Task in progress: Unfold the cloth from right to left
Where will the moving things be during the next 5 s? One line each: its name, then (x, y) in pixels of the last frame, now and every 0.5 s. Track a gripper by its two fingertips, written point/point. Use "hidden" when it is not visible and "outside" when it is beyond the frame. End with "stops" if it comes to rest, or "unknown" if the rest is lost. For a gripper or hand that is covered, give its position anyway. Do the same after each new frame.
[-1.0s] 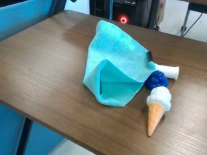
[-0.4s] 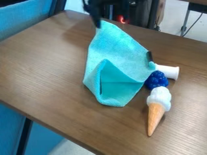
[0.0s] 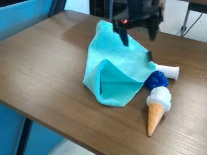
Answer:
turquoise cloth: (116, 66) (116, 66) (116, 66) (117, 66) (121, 66) (122, 67) (119, 70) (109, 72) (96, 73) (92, 73) (84, 72)
white plastic spool: (167, 72) (167, 72) (167, 72) (168, 72) (172, 73) stops
black robot gripper: (126, 46)/(152, 40) (135, 54)/(160, 49) (140, 61)/(163, 56) (148, 64)/(161, 61) (157, 60)/(162, 59) (139, 50)/(144, 49) (107, 48)/(112, 46) (77, 47)/(82, 46) (54, 47)/(59, 45) (43, 51)/(48, 49) (35, 48)/(40, 46)

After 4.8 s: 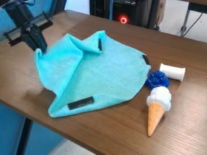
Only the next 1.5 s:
turquoise cloth: (90, 73) (75, 70) (66, 72) (66, 74)
black robot gripper: (40, 54)/(45, 52) (27, 39)/(32, 37) (16, 44)/(21, 42) (3, 30)/(22, 35)

